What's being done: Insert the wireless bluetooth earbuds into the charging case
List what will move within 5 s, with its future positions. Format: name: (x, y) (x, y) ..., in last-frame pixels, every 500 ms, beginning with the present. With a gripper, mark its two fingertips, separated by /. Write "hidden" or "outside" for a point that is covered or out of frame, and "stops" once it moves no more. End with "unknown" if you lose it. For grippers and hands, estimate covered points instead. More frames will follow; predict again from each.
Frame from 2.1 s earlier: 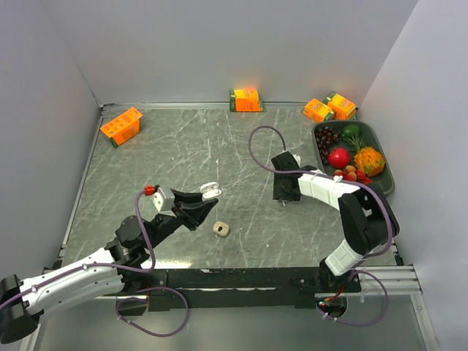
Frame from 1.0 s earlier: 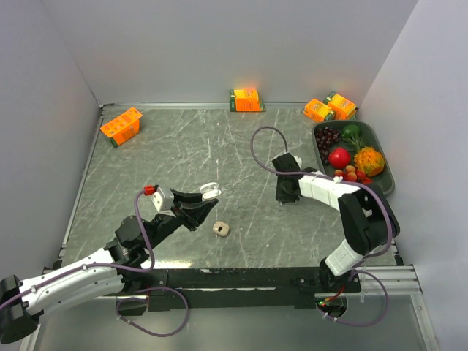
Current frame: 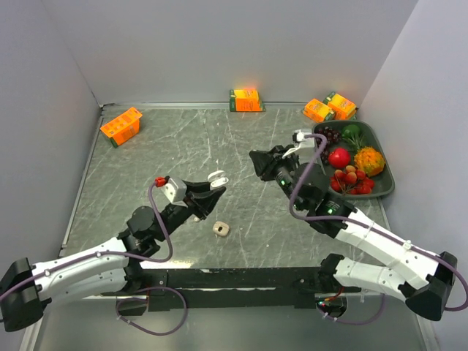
white charging case: (218, 180) (224, 165) (224, 160) (226, 160) (226, 161) (226, 161) (226, 162) (225, 163) (226, 165) stops
white earbud: (252, 151) (252, 143) (238, 153) hidden hidden hidden hidden hidden hidden hidden hidden
robot's left gripper: (220, 182)/(225, 187) (226, 167)/(231, 172) (228, 162)/(233, 167) (230, 164)/(235, 168) (231, 164)/(236, 169) (231, 164)/(236, 169) (231, 165)/(236, 170) (230, 166)/(236, 170) (231, 168)/(236, 173) stops
robot's right gripper: (252, 151)/(255, 151) (249, 143)/(252, 142) (235, 153)/(238, 152) (226, 158)/(230, 157) (224, 159)/(227, 157) (223, 159)/(227, 157) (224, 159)/(227, 158) (223, 161)/(226, 159) (222, 162)/(226, 161) stops

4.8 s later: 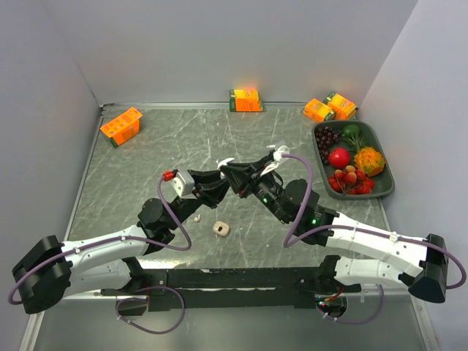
white charging case: (227, 167) (227, 167) (227, 168) (227, 167) (227, 167) (225, 167) (223, 170) (220, 178) (219, 182) (219, 183) (217, 186)
white earbud: hidden hidden hidden hidden hidden hidden (227, 171) (225, 179) (224, 184) (223, 186) hidden
robot's left gripper: (231, 170)/(236, 176) (231, 170)/(236, 176) (231, 171)/(236, 176) (231, 171)/(236, 176) (231, 170)/(236, 176) (231, 170)/(236, 176) (224, 169)/(229, 175) (222, 180)/(226, 186) (220, 185)/(225, 191) stops
robot's right gripper: (222, 165)/(226, 164) (224, 165)/(227, 164) (224, 166)/(227, 165) (223, 168)/(229, 164) (222, 170)/(231, 165) (224, 168)/(234, 163) (240, 150)/(250, 146) (225, 150)/(225, 150) (218, 167)/(218, 167) (216, 171)/(216, 171) (220, 177)/(220, 177)

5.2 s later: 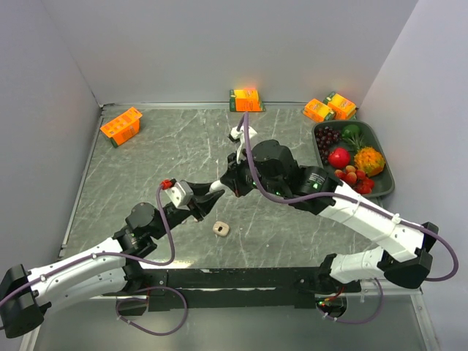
white charging case: (216, 186) (208, 174) (192, 152) (199, 151) (197, 163) (195, 165) (192, 167) stops
robot's left gripper: (219, 184)/(224, 190) (210, 177)/(216, 181) (192, 158)/(197, 157) (199, 154)/(204, 152) (197, 166)/(201, 164) (193, 169)/(200, 166) (168, 176)/(187, 167) (175, 185)/(195, 179) (169, 199)/(192, 191) (198, 217)/(223, 217) (209, 228)/(233, 235)
robot's right gripper: (221, 179)/(221, 179) (245, 168)/(249, 166) (248, 185)/(253, 183) (249, 186)/(254, 184) (250, 186)/(254, 185) (251, 184)/(256, 183) (250, 186)/(258, 185) (243, 211)/(253, 208) (249, 210)/(260, 209) (255, 209)/(266, 207) (259, 209)/(270, 208)

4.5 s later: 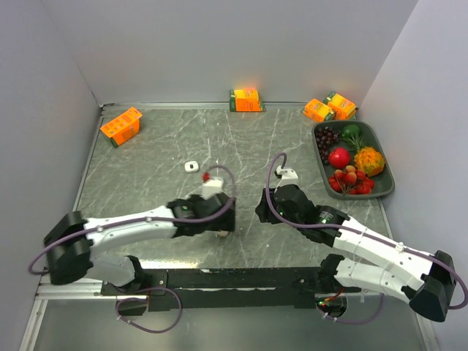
beige charging case: (221, 229) hidden hidden hidden hidden (220, 209) (219, 205) stops
robot's left gripper: (206, 219)/(231, 221) (209, 228)/(233, 236) (209, 228)/(229, 234) (217, 229)/(227, 233) (218, 209)/(229, 215) (217, 202)/(226, 214) stops
robot's right gripper: (256, 209)/(267, 208) (259, 210)/(270, 208) (261, 210)/(272, 208) (263, 209)/(273, 208) (249, 197)/(270, 193) (225, 193)/(245, 182) (218, 208)/(237, 196) (216, 209)/(235, 197) (217, 208)/(236, 197) (219, 205)/(238, 194) (222, 199)/(241, 190)

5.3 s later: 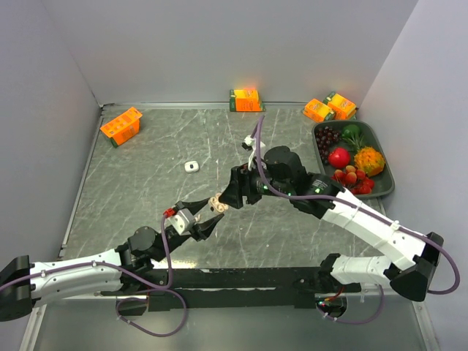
beige charging case: (218, 204) (217, 203) (218, 203) (224, 200) (231, 202) (232, 210) (230, 215) (230, 216) (230, 216) (227, 214) (223, 210)
robot's left gripper: (213, 201)/(223, 213) (212, 200)/(222, 213) (212, 200)/(222, 213) (210, 196)/(228, 219) (216, 202)/(229, 229) (227, 206)/(235, 232) (233, 209)/(237, 233) (234, 213)/(237, 232) (234, 215)/(236, 230) (233, 219)/(235, 228) (230, 218)/(232, 226)
robot's right gripper: (219, 198)/(232, 191) (217, 200)/(224, 197) (222, 198)/(223, 198) (228, 197)/(228, 197) (234, 196)/(235, 195) (234, 203)/(234, 201) (231, 209)/(231, 207) (231, 209)/(231, 208) (230, 210)/(231, 208) (230, 210)/(231, 208) (227, 216)/(232, 199)

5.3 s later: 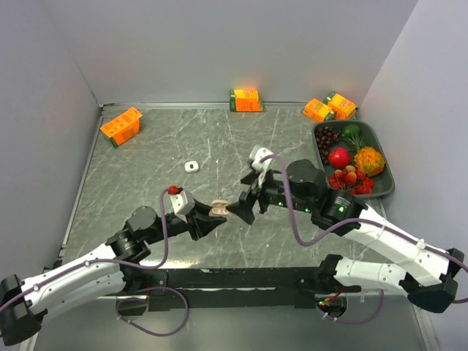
beige charging case: (220, 208) (189, 198) (160, 189) (155, 189) (150, 189) (151, 189) (153, 188) stops
robot's left gripper: (223, 212)/(226, 218) (184, 192)/(189, 196) (166, 190)/(173, 193) (158, 190)/(165, 193) (158, 190)/(164, 193) (158, 191)/(164, 193) (159, 189)/(166, 192) (162, 189)/(168, 191) stops
robot's right gripper: (227, 205)/(240, 180) (226, 210)/(241, 203) (203, 215)/(213, 209) (195, 219)/(205, 210) (195, 221)/(208, 210) (209, 204)/(221, 199) (231, 194)/(248, 189) (232, 199)/(244, 194) (237, 195)/(239, 194) (230, 196)/(237, 193) (224, 191)/(236, 184)

